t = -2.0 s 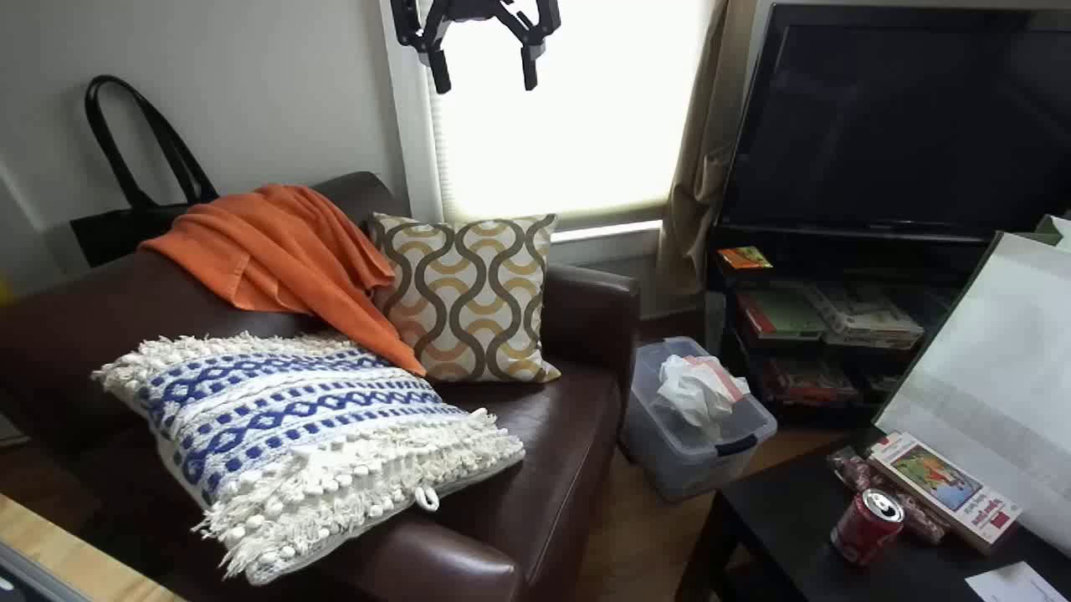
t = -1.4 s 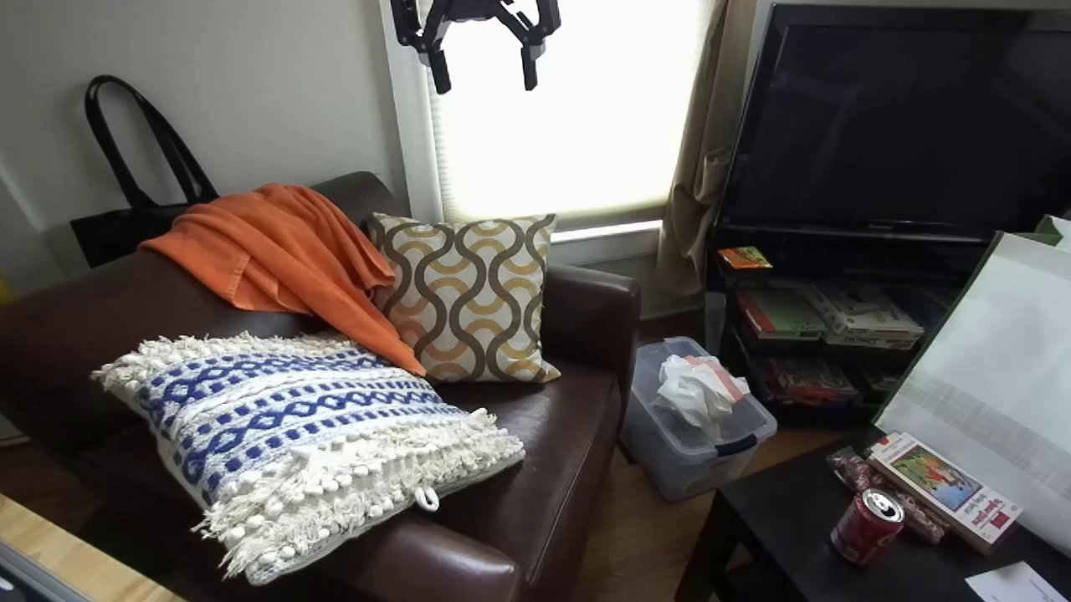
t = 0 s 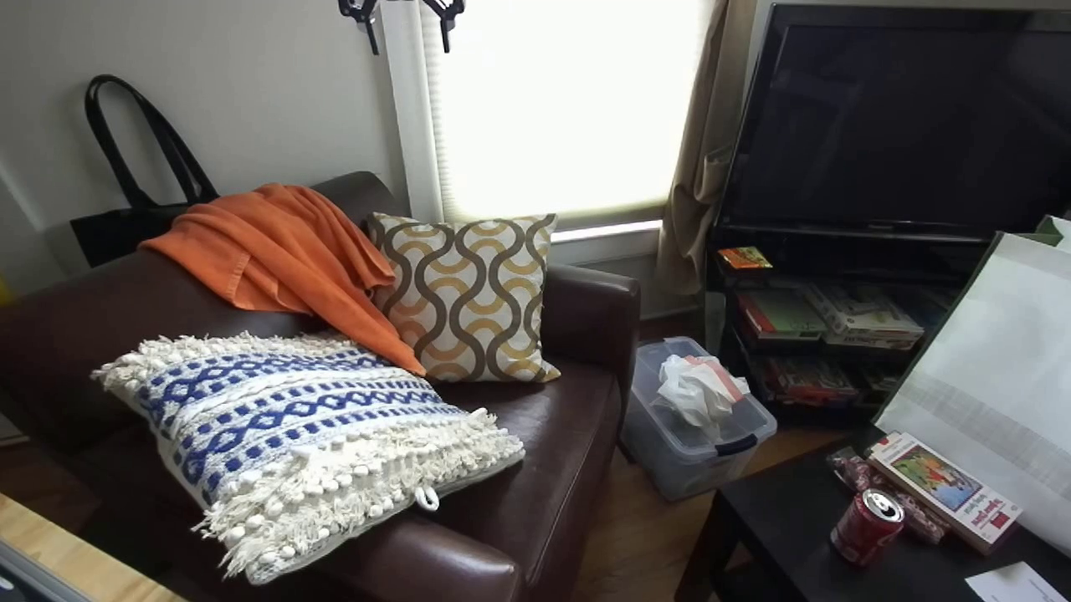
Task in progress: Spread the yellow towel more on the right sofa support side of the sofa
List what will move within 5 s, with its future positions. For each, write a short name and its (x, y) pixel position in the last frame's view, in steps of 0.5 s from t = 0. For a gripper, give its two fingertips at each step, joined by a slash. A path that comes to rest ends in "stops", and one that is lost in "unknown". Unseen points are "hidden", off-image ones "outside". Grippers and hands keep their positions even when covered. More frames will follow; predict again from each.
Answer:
gripper: (447, 53)/(382, 56) (410, 93)/(354, 98) (399, 140)/(350, 150) (402, 133)/(353, 143) (396, 153)/(349, 162) (402, 197)/(360, 206) (393, 218)/(353, 226) (392, 237)/(356, 244) (387, 247)/(367, 251) (384, 248)/(371, 251) (378, 248)/(377, 248)

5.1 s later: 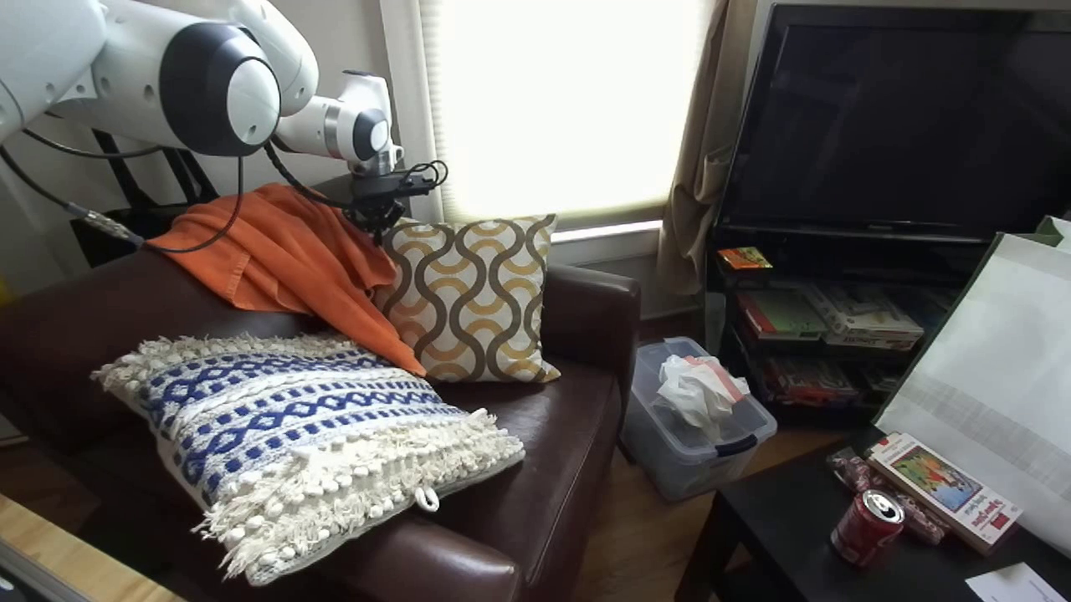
orange towel: (288, 256) (300, 249) (313, 243) (317, 238) (319, 232) (317, 228) (312, 226) (310, 228) (312, 233) stops
gripper: (379, 245)/(378, 246) (404, 171)/(403, 172) (407, 132)/(406, 133) (407, 131)/(406, 132) (389, 101)/(388, 102) (379, 91)/(379, 92) (348, 83)/(347, 84) (342, 91)/(342, 92) (359, 111)/(358, 112) (376, 138)/(375, 139) (397, 152)/(396, 153)

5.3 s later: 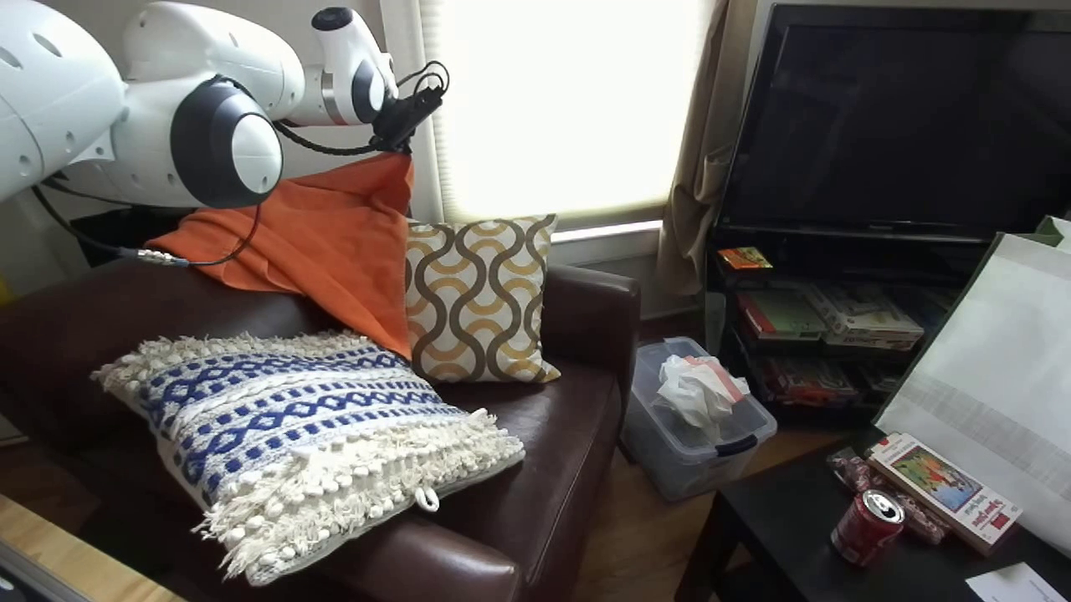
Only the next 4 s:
gripper: (408, 153)/(407, 154) (444, 161)/(443, 162) (471, 172)/(470, 172) (465, 177)/(464, 177) (456, 160)/(438, 171) (411, 147)/(375, 158) (396, 151)/(354, 152) (393, 167)/(348, 160) (409, 175)/(368, 168)

